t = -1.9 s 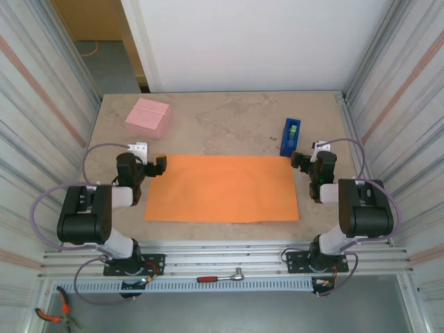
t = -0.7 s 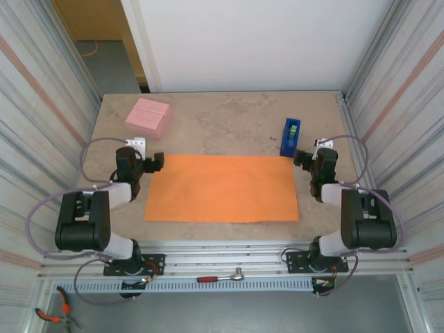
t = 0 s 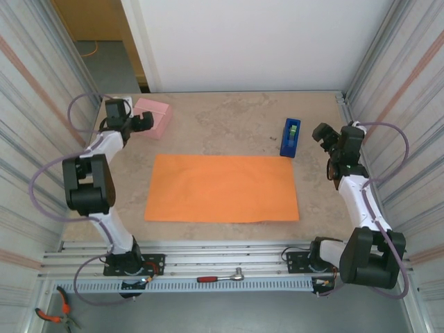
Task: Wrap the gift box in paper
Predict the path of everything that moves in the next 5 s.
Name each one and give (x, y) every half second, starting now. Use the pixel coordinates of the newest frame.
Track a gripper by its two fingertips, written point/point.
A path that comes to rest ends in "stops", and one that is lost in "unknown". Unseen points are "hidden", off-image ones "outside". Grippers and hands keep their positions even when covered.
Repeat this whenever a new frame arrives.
pink gift box: (148, 119) (149, 119) (154, 120) (173, 121) (199, 121) (210, 122) (211, 122) (213, 124) (218, 128) (221, 156) (224, 178)
robot's left gripper: (125, 120)/(147, 117) (127, 108)/(148, 106) (134, 112)/(153, 110) (152, 123)/(167, 117) (183, 119)/(197, 115) (178, 123)/(192, 116) (192, 127)/(205, 120) (195, 126)/(202, 121) (200, 131)/(209, 127) (202, 161)/(213, 158) (204, 184)/(215, 183)
robot's right gripper: (322, 128)/(341, 144) (308, 135)/(326, 148) (296, 132)/(313, 144) (268, 134)/(286, 142) (247, 131)/(263, 138) (234, 114)/(248, 121) (221, 113)/(233, 121) (222, 120)/(229, 124) (230, 131)/(235, 134) (232, 162)/(239, 164) (236, 185)/(243, 187)

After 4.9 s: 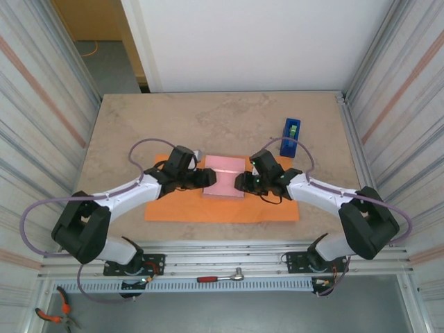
pink gift box: (224, 177) (222, 182) (222, 182) (218, 181) (209, 173) (205, 168) (205, 167) (207, 166) (209, 166) stops
orange wrapping paper: (222, 188) (222, 188) (222, 188) (218, 186) (210, 179) (206, 173) stops
robot's left gripper: (204, 180)/(216, 179) (195, 182)/(210, 178) (183, 174)/(198, 168) (177, 178)/(191, 170) (163, 174)/(175, 164) (163, 163)/(175, 154) (174, 161)/(188, 154) (188, 169)/(198, 165) (190, 166)/(200, 161) stops
robot's right gripper: (236, 184)/(243, 186) (231, 183)/(246, 187) (254, 174)/(264, 178) (253, 183)/(260, 186) (239, 171)/(246, 174) (237, 165)/(245, 168) (224, 160)/(237, 165) (220, 166)/(228, 168) (223, 163)/(229, 165) (224, 166)/(231, 169) (226, 164)/(233, 167)

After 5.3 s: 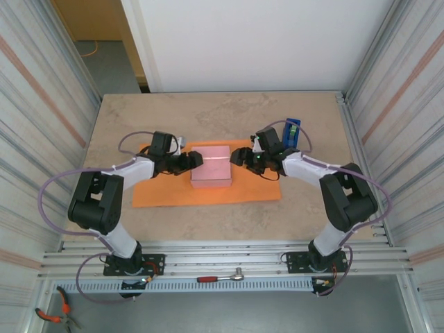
orange wrapping paper: (205, 172) (205, 172) (205, 172) (205, 172) (205, 172) (205, 172) (202, 172) (196, 171) (191, 171) stops
robot's left gripper: (191, 166)/(202, 162) (185, 162)/(199, 158) (184, 169)/(201, 164) (191, 177)/(208, 173) (187, 176)/(205, 172) (183, 172)/(201, 169) (182, 163)/(199, 159) (192, 156)/(207, 152) (203, 157)/(216, 153) (212, 161)/(214, 160) (207, 159)/(207, 159)
robot's right gripper: (232, 160)/(243, 165) (268, 172)/(282, 181) (274, 187)/(286, 196) (271, 187)/(281, 194) (272, 186)/(280, 193) (271, 187)/(279, 193) (265, 177)/(265, 178) (224, 177)/(224, 177) (215, 183)/(216, 183) (213, 181)/(213, 181) (226, 158)/(231, 160)

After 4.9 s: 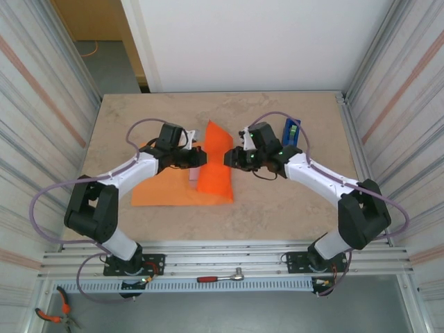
robot's left gripper: (208, 160)/(208, 160) (204, 163)/(205, 163) (187, 157)/(201, 154) (191, 160)/(207, 157) (193, 168)/(208, 166) (192, 170)/(205, 168) (191, 173)/(203, 170) (196, 170)/(208, 167) (192, 155)/(206, 149) (198, 158)/(213, 152) (199, 162)/(212, 158)
robot's right gripper: (223, 161)/(229, 163) (215, 162)/(218, 163) (213, 169)/(215, 170) (213, 169)/(215, 170) (212, 170)/(214, 171) (222, 159)/(224, 160) (221, 165)/(223, 166) (221, 164)/(223, 165) stops

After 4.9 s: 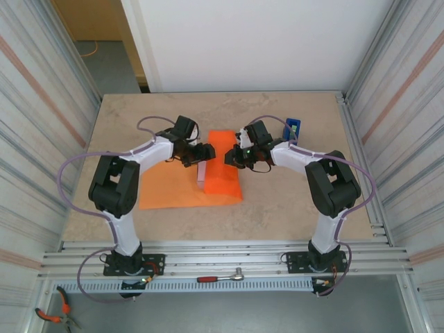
robot's left gripper: (199, 162)/(213, 157) (196, 164)/(210, 160) (198, 163)/(209, 160) (202, 158)/(212, 155) (202, 158)/(213, 155) (202, 153)/(215, 148) (202, 157)/(215, 153) stops
robot's right gripper: (224, 162)/(226, 163) (225, 160)/(227, 161) (224, 160)/(226, 161) (225, 160)/(227, 161) (223, 166)/(225, 167) (224, 166)/(226, 167) (224, 166)/(226, 167) (239, 144)/(242, 146) (235, 139)/(235, 139) (227, 146)/(227, 146) (227, 149)/(228, 149)

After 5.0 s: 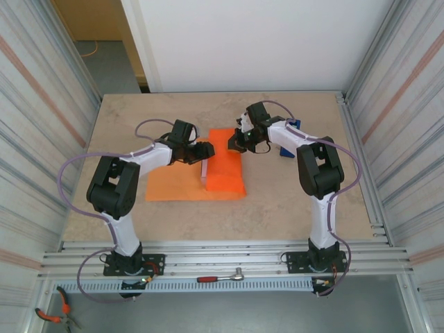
orange wrapping paper: (200, 167) (200, 167) (200, 167) (200, 167) (201, 166) (202, 166) (201, 166) (201, 166) (206, 164) (212, 163) (219, 161)
robot's left gripper: (203, 157)/(213, 154) (185, 157)/(197, 150) (149, 188)/(163, 176) (145, 193)/(159, 181) (159, 183)/(173, 174) (162, 154)/(175, 145) (159, 170)/(168, 163) (158, 177)/(164, 171) (160, 173)/(160, 173) (181, 166)/(181, 166) (208, 161)/(209, 161)

